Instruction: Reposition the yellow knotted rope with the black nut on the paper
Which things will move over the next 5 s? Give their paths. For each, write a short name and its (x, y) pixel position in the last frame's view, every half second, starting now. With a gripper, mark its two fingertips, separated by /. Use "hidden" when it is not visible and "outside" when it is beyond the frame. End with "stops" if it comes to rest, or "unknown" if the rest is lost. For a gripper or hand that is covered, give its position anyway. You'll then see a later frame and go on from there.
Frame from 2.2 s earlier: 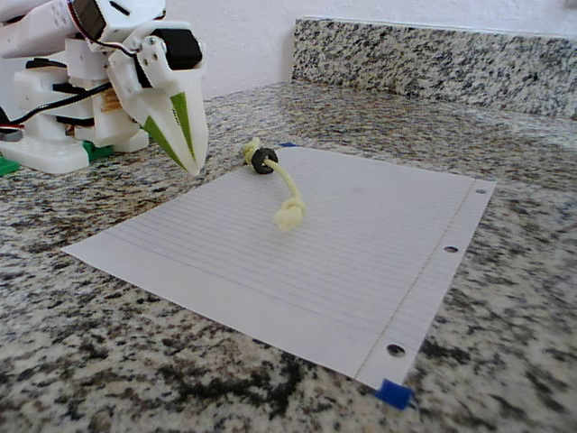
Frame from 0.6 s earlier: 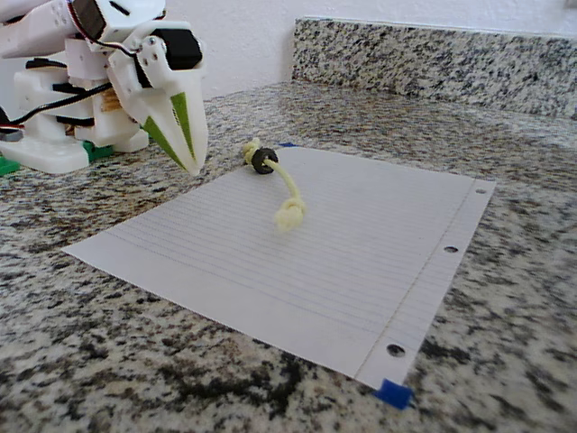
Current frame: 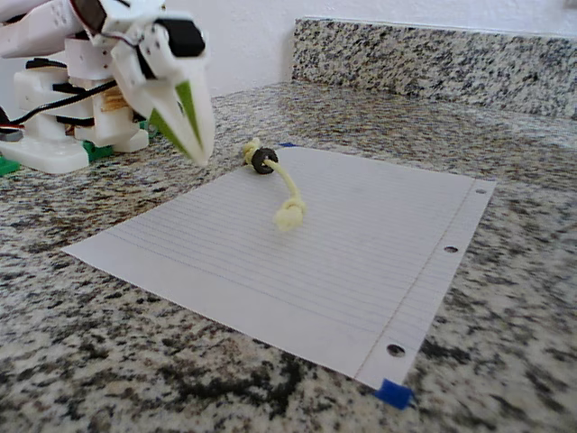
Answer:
white gripper with green fingers: (199, 165)/(206, 164) (231, 73)/(240, 70) (258, 84)/(272, 80) (262, 111)/(288, 107) (241, 123)/(279, 119) (234, 134)/(272, 133) (235, 139)/(270, 137) (236, 143)/(267, 140) (236, 147)/(264, 144) (237, 152)/(263, 147) (238, 156)/(261, 150)

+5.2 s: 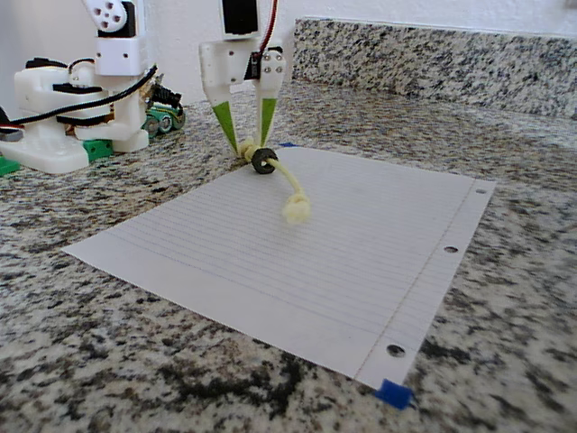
yellow knotted rope with black nut: (280, 177) (298, 165) (314, 126) (289, 116) (205, 159) (175, 188) (225, 196) (227, 200) stops
white gripper with green fingers: (239, 158)/(261, 151) (274, 118)/(292, 112) outside outside outside (231, 112)/(260, 100) (287, 135)/(311, 123) (280, 142)/(314, 117) (267, 151)/(307, 120) (227, 174)/(261, 158) (192, 193)/(220, 192)

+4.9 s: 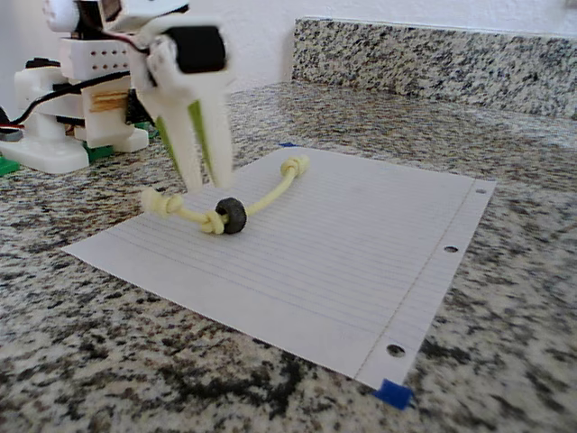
yellow knotted rope with black nut: (229, 204) (229, 204) (228, 204) (225, 203) (216, 195) (196, 178) (187, 160) (178, 142) (193, 118) (224, 90) (186, 142)
white gripper with green fingers: (195, 191)/(225, 189) (180, 201)/(202, 204) (169, 208)/(185, 215) (164, 212)/(176, 218) (155, 197)/(166, 204) (141, 153)/(153, 163) outside outside outside outside outside

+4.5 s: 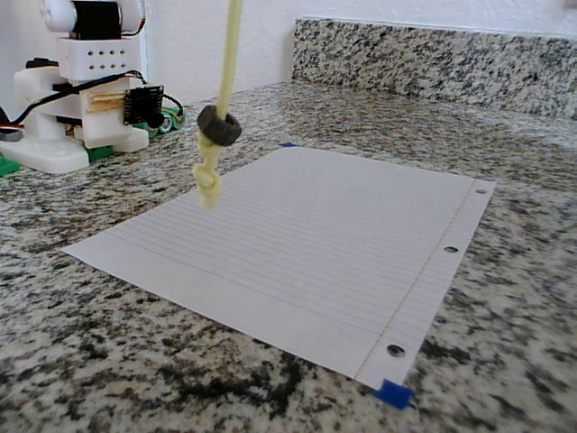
yellow knotted rope with black nut: (224, 90) (186, 142) (195, 165) (236, 170) (264, 174) (275, 175) (279, 183) (282, 193) stops
white gripper with green fingers: outside outside outside outside (309, 83)/(322, 78) (314, 96)/(327, 89) (321, 84)/(334, 78) (330, 66)/(342, 63) (312, 69)/(318, 62) (286, 92)/(292, 87) (261, 120)/(268, 117)

